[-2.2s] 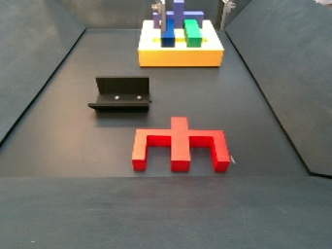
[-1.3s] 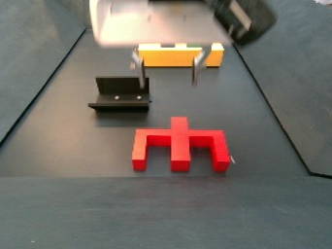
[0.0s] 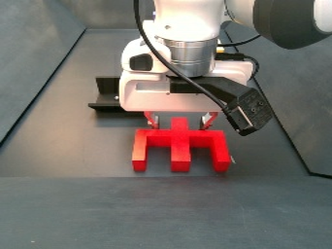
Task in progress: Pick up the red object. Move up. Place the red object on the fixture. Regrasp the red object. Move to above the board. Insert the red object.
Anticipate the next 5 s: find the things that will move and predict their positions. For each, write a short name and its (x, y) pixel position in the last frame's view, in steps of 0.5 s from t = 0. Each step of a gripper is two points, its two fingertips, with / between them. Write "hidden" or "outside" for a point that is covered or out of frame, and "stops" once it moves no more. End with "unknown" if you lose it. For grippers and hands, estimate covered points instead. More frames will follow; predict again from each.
red three-pronged block: (181, 145) (183, 143) (185, 144) (184, 142) (183, 129) (170, 116) (147, 99) (131, 84) (123, 72) (114, 61) (111, 58)
gripper: (158, 134)/(198, 134) (171, 132)/(189, 132) (170, 130)/(189, 130) (170, 133)/(189, 134) (170, 117)/(190, 117) (156, 103)/(176, 104) (139, 86)/(160, 89) (122, 60)/(143, 63) (115, 44)/(134, 44) (103, 43)/(123, 44) (101, 43)/(119, 44)

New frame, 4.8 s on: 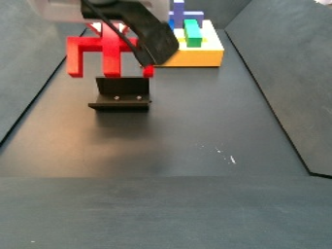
red three-pronged block: (110, 51) (113, 67) (117, 76) (118, 83) stops
gripper: (101, 36)/(120, 37) (104, 52)/(121, 52) (109, 61)/(126, 62) (104, 68)/(134, 69) (100, 57)/(137, 57) (95, 55)/(133, 52) (90, 52)/(129, 47) (83, 51)/(123, 48) (84, 47)/(124, 44) (90, 52)/(128, 49) (97, 60)/(135, 58)

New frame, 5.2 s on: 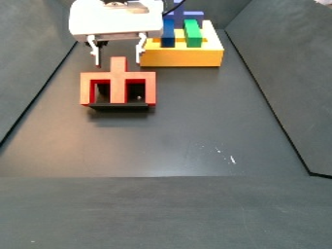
red three-pronged block: (118, 84) (118, 84) (118, 83) (118, 83) (118, 82) (119, 81) (118, 64) (116, 43) hidden hidden hidden
gripper: (99, 66)/(136, 64) (100, 71)/(137, 69) (101, 74)/(138, 72) (100, 73)/(136, 71) (110, 71)/(126, 69) (110, 71)/(127, 70) (113, 70)/(129, 69) (107, 42)/(125, 40) outside outside outside

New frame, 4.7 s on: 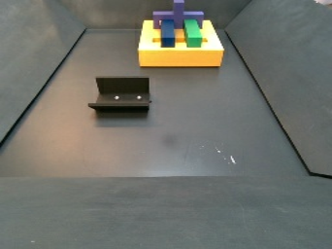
red three-pronged block: hidden hidden hidden hidden hidden (181, 8) (180, 11) (180, 8) (181, 18) (181, 24) (180, 29)
gripper: outside outside outside outside outside outside (172, 1)/(186, 1) outside (173, 6)/(187, 5) (173, 17)/(187, 17) (172, 20)/(185, 20)

